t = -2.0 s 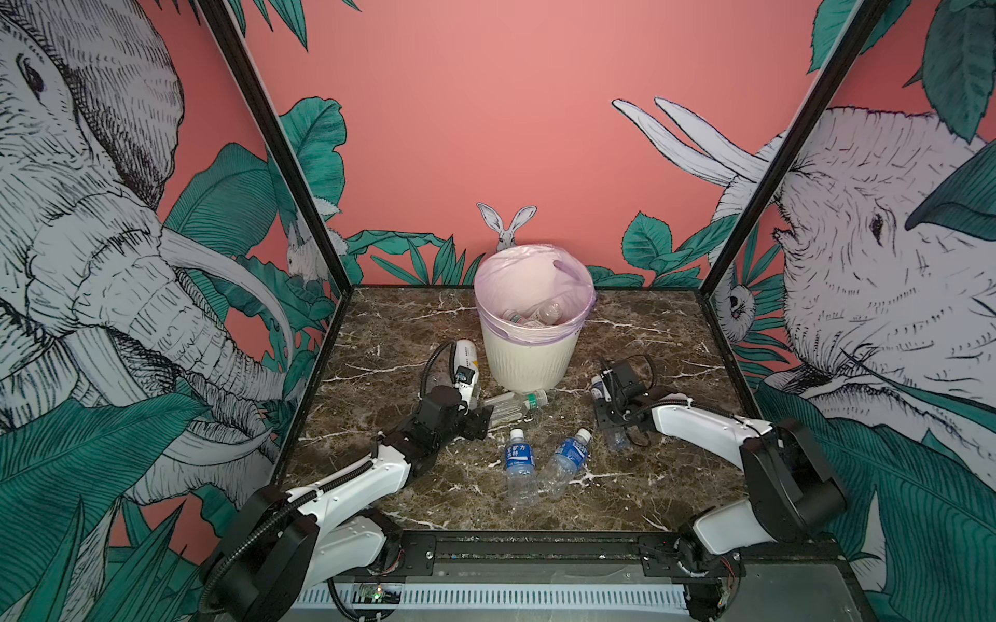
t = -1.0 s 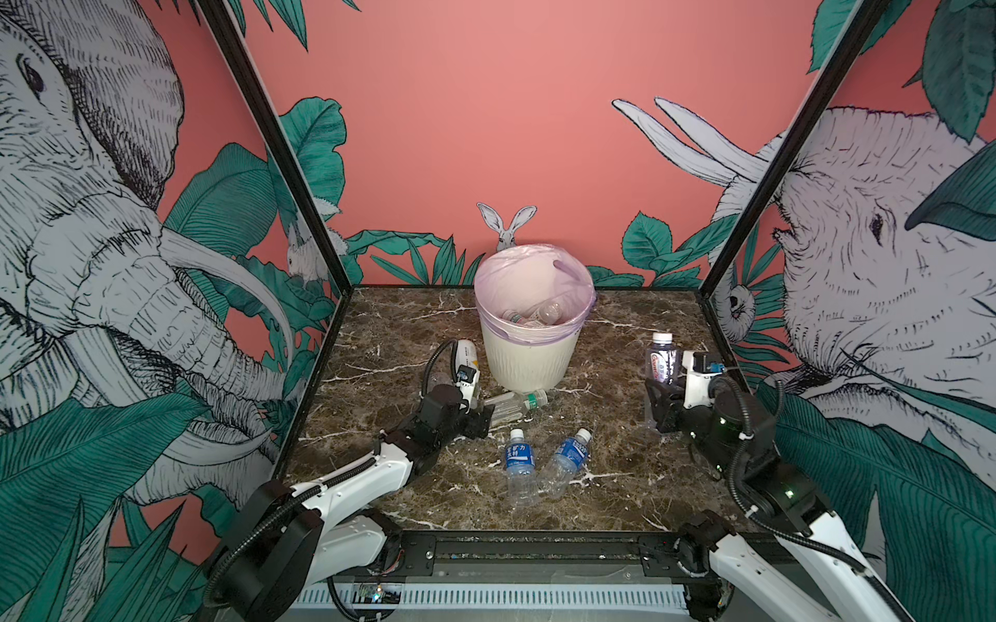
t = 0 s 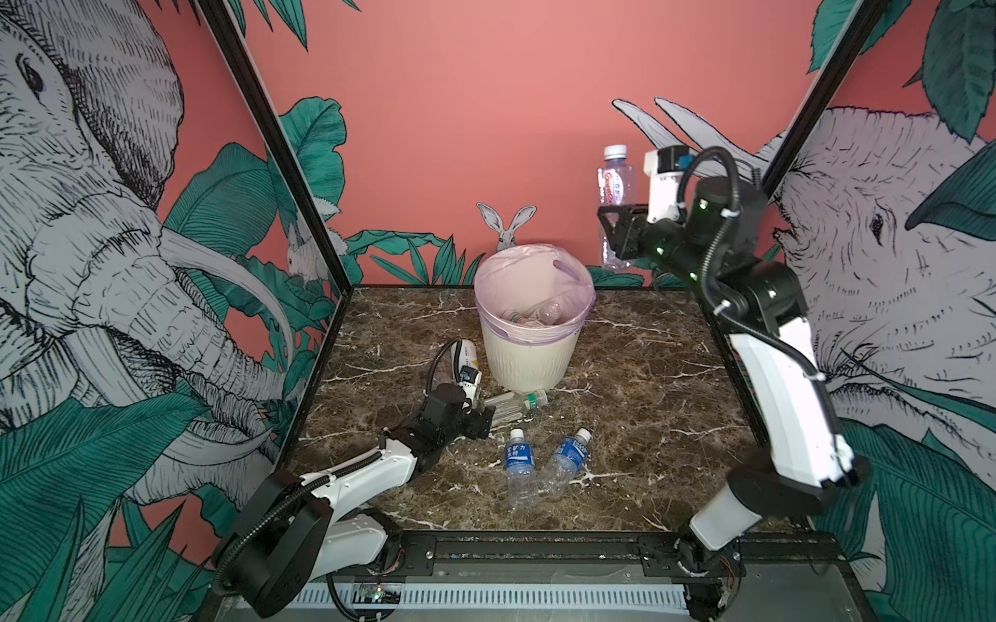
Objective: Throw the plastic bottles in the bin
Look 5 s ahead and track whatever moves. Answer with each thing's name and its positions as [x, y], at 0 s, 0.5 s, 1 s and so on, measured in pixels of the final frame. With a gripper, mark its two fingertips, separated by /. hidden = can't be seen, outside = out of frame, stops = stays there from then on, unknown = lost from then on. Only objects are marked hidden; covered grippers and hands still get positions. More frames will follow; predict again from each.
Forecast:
clear bottle with pink label: [616, 208] [570, 268] [532, 316] stops
left gripper: [475, 406]/[495, 412] [476, 406]/[496, 412] [477, 406]/[497, 412] [480, 406]/[500, 413] [471, 406]/[492, 414] [455, 406]/[478, 414] [437, 409]/[467, 409] [433, 404]/[464, 401] [431, 404]/[462, 401] stops
right gripper: [599, 215]/[635, 216] [591, 241]/[620, 241] [584, 273]/[609, 273] [586, 335]/[610, 335] [591, 362]/[614, 363] [598, 367]/[620, 370] [596, 372]/[619, 375] [590, 373]/[613, 375] stops

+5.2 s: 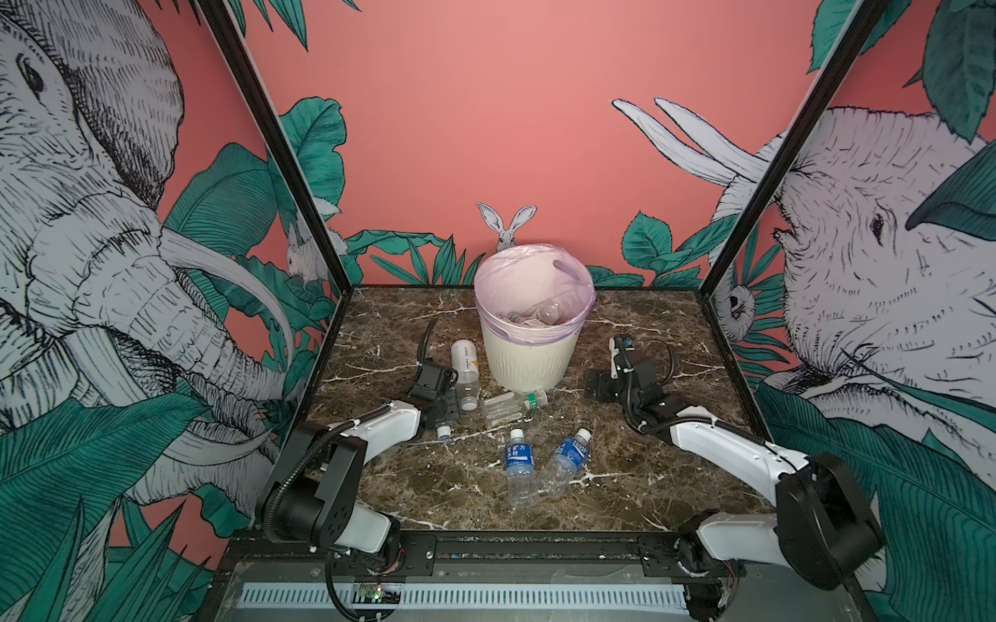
clear bottle with blue label: [440, 406] [435, 402] [428, 390] [431, 339] [505, 272] [547, 308] [536, 308] stops
left gripper: [428, 403]/[454, 400] [422, 406]/[450, 403] [413, 402]/[445, 398] [412, 356]/[452, 346] [477, 276]/[512, 268] [481, 285]/[515, 275] [463, 336]/[493, 330] [454, 376]/[480, 373] [457, 392]/[483, 391] stops
right gripper: [584, 373]/[607, 375] [583, 373]/[606, 375] [582, 373]/[605, 374] [580, 370]/[604, 372] [581, 370]/[604, 372] [580, 372]/[604, 373] [572, 384]/[595, 382] [563, 404]/[587, 403] [552, 439]/[580, 443] [547, 455]/[579, 460] [546, 461]/[580, 466]

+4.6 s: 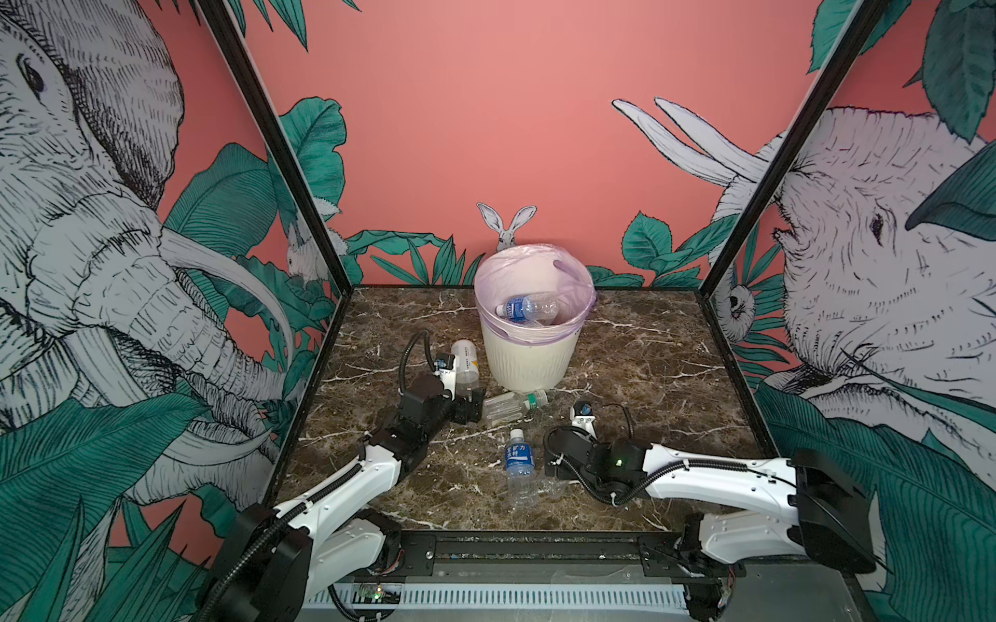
clear bottle with blue label: [566, 462] [566, 462] [570, 463] [570, 463] [572, 460] [586, 445] [612, 415] [619, 393] [606, 358] [562, 301] [539, 308]
right gripper: [546, 457]/[579, 462] [546, 462]/[580, 466] [552, 462]/[584, 464] [555, 463]/[584, 463] [558, 462]/[584, 462] [572, 451]/[599, 449] [596, 423]/[627, 420] [603, 400]/[635, 398] [590, 368]/[623, 363] [532, 265]/[563, 261] [567, 240]/[597, 243]

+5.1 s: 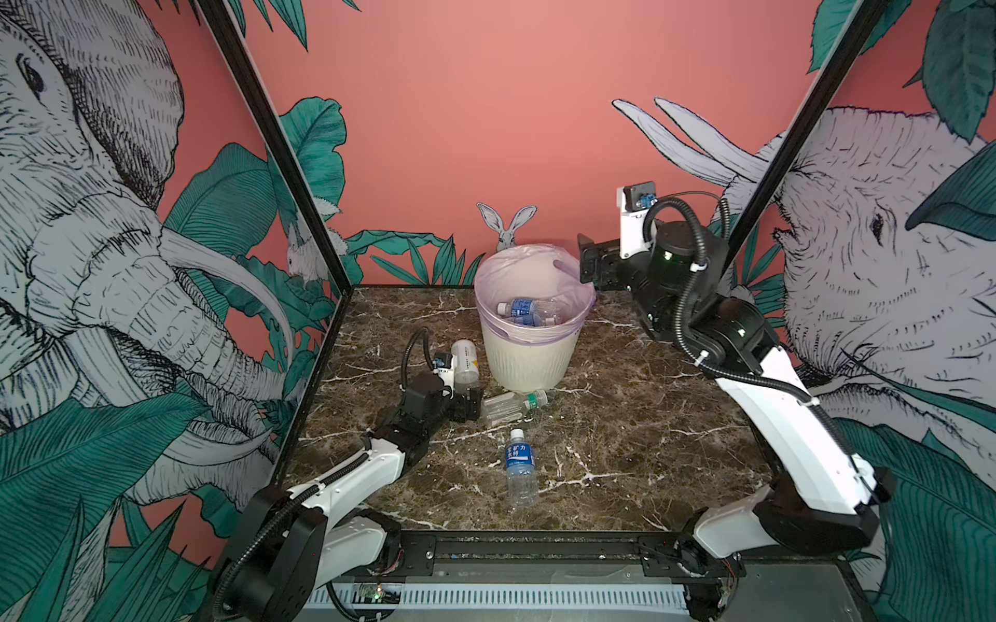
right gripper: [579, 239]/[608, 244] [573, 300]/[599, 302] [574, 342]/[599, 344] [559, 365]/[585, 372] [554, 389]/[581, 392] [547, 412]/[573, 413] [526, 434]/[552, 434] [507, 457]/[535, 456] [501, 471]/[532, 469] stops

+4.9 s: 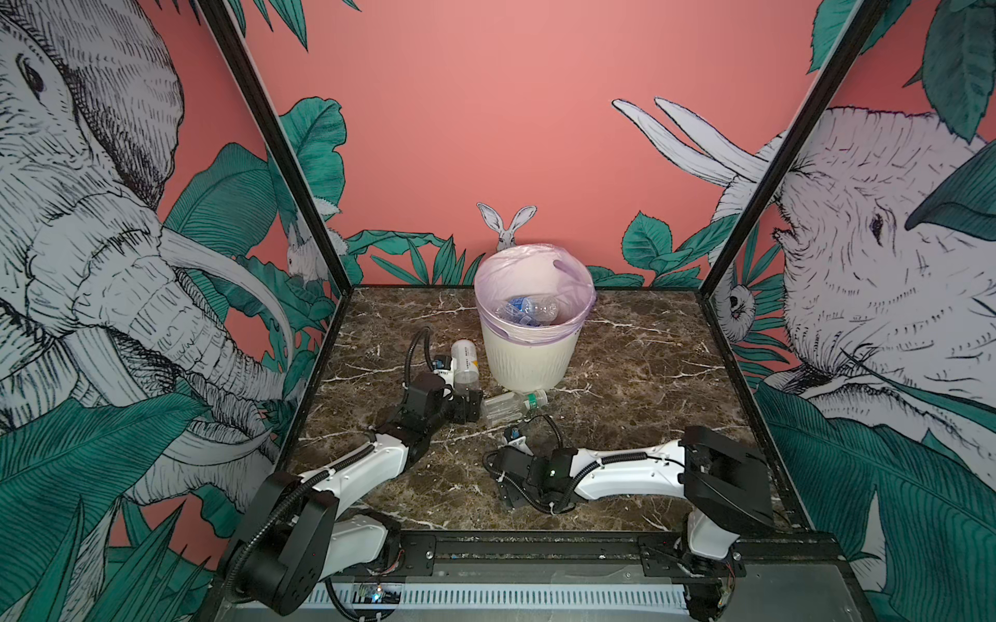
clear bottle with blue label: [517, 470] [523, 468] [557, 448] [580, 414] [602, 380] [568, 324] [533, 298] stops
right gripper: [503, 476]/[529, 474] [509, 474]/[535, 473] [543, 459]/[571, 454] [562, 424]/[594, 420] [581, 389]/[618, 386] [543, 301]/[579, 298] [530, 234]/[562, 234] [570, 257]/[598, 261] [577, 326]/[603, 327] [571, 368]/[595, 369] [562, 404]/[585, 404]

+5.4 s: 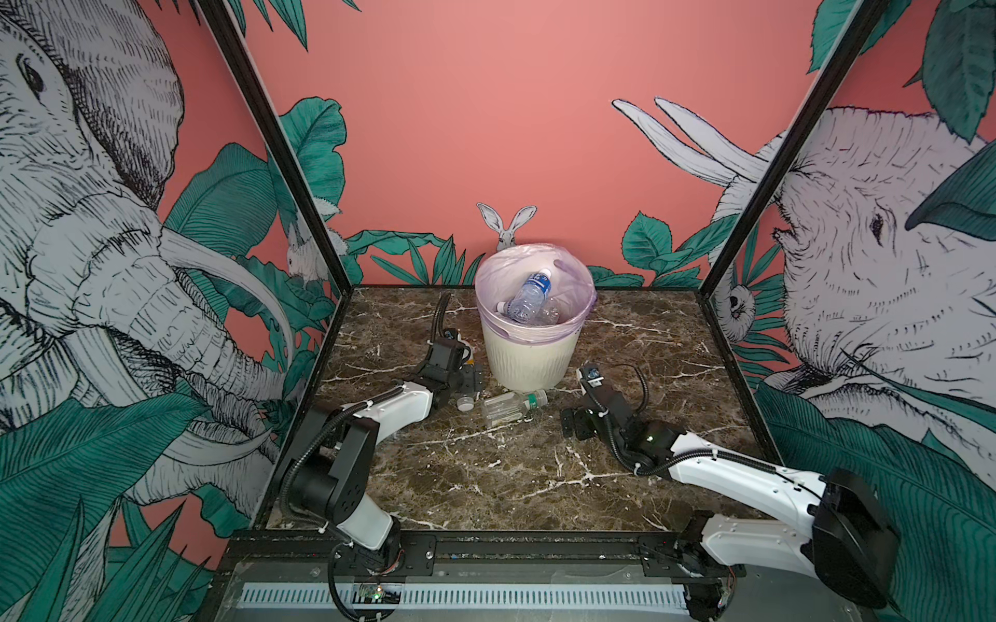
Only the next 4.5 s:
bottle with white and yellow label: [464, 375] [465, 375] [461, 376] [454, 383] [446, 385] [435, 396] [460, 375] [508, 337] [556, 299] [560, 299]
left gripper: [450, 375]/[481, 373] [451, 367]/[481, 367] [450, 372]/[477, 372] [443, 380]/[470, 381] [433, 390]/[461, 391] [422, 405]/[454, 404] [434, 374]/[468, 371] [462, 318]/[495, 313] [490, 263]/[523, 255] [471, 302]/[493, 301]

